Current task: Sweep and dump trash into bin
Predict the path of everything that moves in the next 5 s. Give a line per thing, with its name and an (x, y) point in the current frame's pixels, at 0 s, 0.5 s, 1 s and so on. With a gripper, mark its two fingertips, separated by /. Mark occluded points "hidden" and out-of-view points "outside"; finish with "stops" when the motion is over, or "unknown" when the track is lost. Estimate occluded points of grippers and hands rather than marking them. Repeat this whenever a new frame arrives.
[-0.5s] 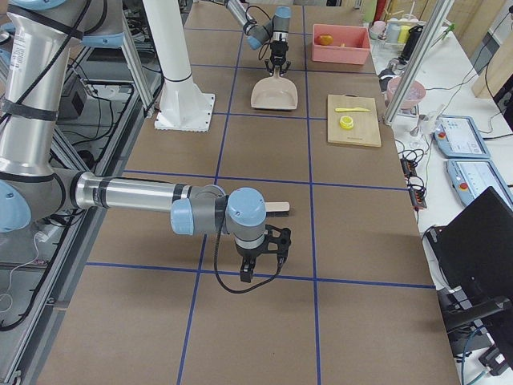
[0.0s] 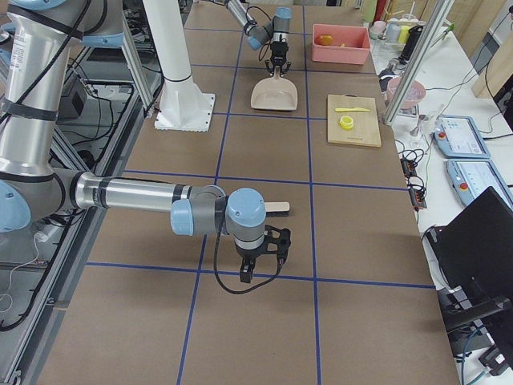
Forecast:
robot's left gripper: (278, 84)/(272, 83) (281, 84)/(271, 83) (285, 74)/(269, 73) (300, 58)/(284, 61) (319, 38)/(305, 48) (313, 29)/(303, 37) (304, 9)/(299, 15) outside/(290, 6) outside/(276, 1) outside outside

